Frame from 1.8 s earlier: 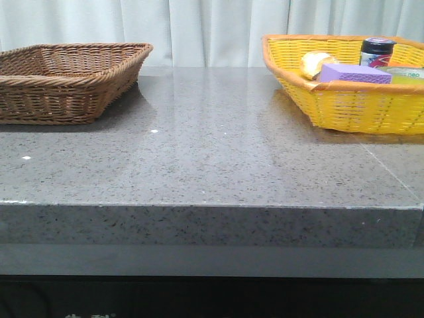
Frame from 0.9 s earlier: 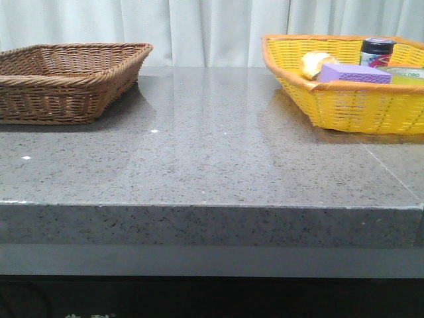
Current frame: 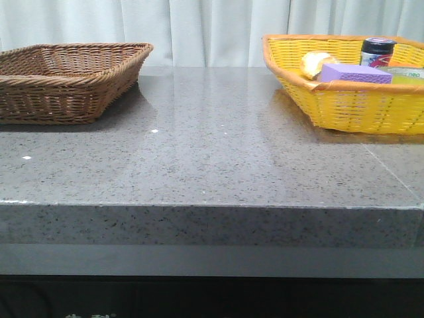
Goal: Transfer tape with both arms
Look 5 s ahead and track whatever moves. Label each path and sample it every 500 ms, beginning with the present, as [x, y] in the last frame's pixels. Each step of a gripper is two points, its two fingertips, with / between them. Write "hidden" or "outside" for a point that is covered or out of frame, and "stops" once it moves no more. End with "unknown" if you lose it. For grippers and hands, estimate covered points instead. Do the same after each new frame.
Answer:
yellow tape roll: [415, 86] [415, 86] [415, 86] [415, 86] [415, 86] [415, 86] [415, 86] [415, 86] [413, 86] [411, 65] [411, 36]

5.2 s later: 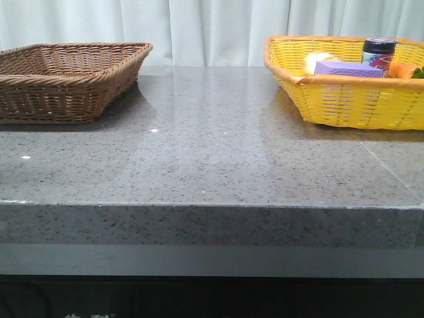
yellow tape roll: hidden [213, 1] [182, 111] [190, 119] [197, 125] [197, 125] [197, 125] [197, 125] [197, 125] [198, 122] [193, 94]
robot's left gripper: outside outside outside outside outside outside outside [161, 13]/[191, 23] [203, 90]/[233, 104] [208, 131]/[231, 146] [222, 110]/[232, 115]
robot's right gripper: outside outside [207, 100]/[221, 96] [195, 91]/[225, 81] outside outside outside stops

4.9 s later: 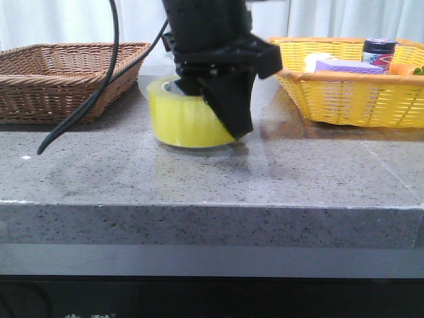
yellow tape roll: [198, 111] [175, 24] [102, 42] [46, 62] [51, 74] stops
robot's left gripper: [220, 120]/[230, 125] [201, 28]/[211, 30] [83, 10]/[93, 12] [70, 70]/[80, 72] [61, 59]/[89, 62] outside outside outside stops

